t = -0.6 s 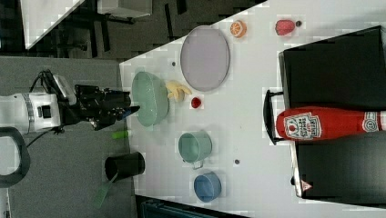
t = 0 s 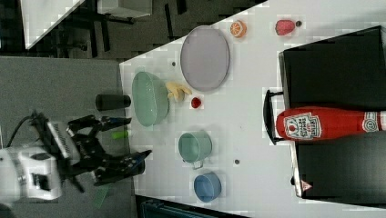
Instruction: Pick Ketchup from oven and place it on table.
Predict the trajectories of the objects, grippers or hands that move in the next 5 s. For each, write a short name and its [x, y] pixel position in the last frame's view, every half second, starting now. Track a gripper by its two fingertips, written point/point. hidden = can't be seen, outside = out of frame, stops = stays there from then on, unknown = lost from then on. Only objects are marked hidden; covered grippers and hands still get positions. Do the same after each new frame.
red ketchup bottle: [330, 123] [331, 125] [331, 127] [323, 127] [265, 103] [207, 79] [196, 95] [198, 110] [219, 110] [239, 111] [242, 111]
robot gripper: [151, 151]/[131, 120] [204, 149]/[190, 117] [257, 146]/[249, 115] [288, 142]/[284, 113] [245, 123]/[237, 95] [203, 103]/[190, 77] [196, 114]/[185, 95] [200, 125]/[190, 111] [217, 125]/[205, 109] [234, 125]/[221, 107] [184, 119]/[168, 97]

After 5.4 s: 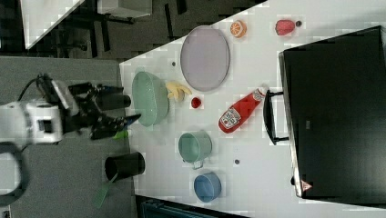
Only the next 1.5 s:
robot gripper: [141, 115]/[124, 89] [143, 124]/[129, 98] [146, 132]/[134, 106] [147, 137]/[136, 111]

